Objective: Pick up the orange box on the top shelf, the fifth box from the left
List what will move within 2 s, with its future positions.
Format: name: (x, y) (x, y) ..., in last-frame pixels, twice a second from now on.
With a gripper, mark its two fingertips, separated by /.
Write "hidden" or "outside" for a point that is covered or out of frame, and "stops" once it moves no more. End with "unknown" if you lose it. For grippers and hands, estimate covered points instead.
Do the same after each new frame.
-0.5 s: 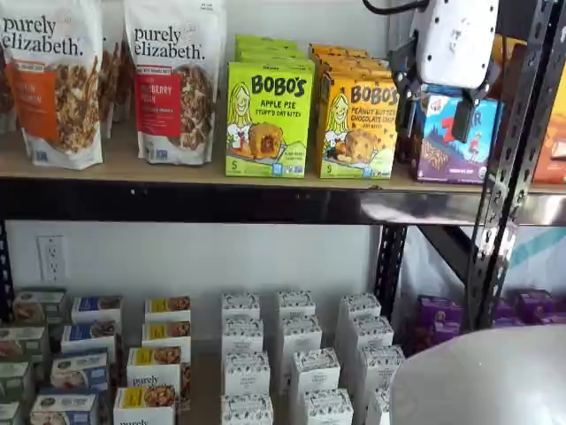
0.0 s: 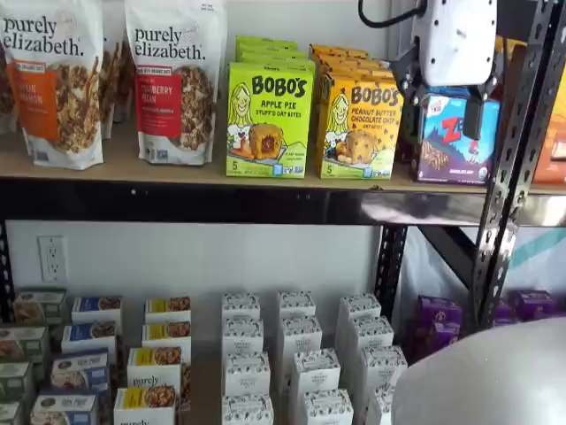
robot gripper: (406, 135)/(471, 138) (402, 127)/(460, 132) (392, 113)/(447, 116) (383, 103)/(437, 106) (378, 97)/(431, 101)

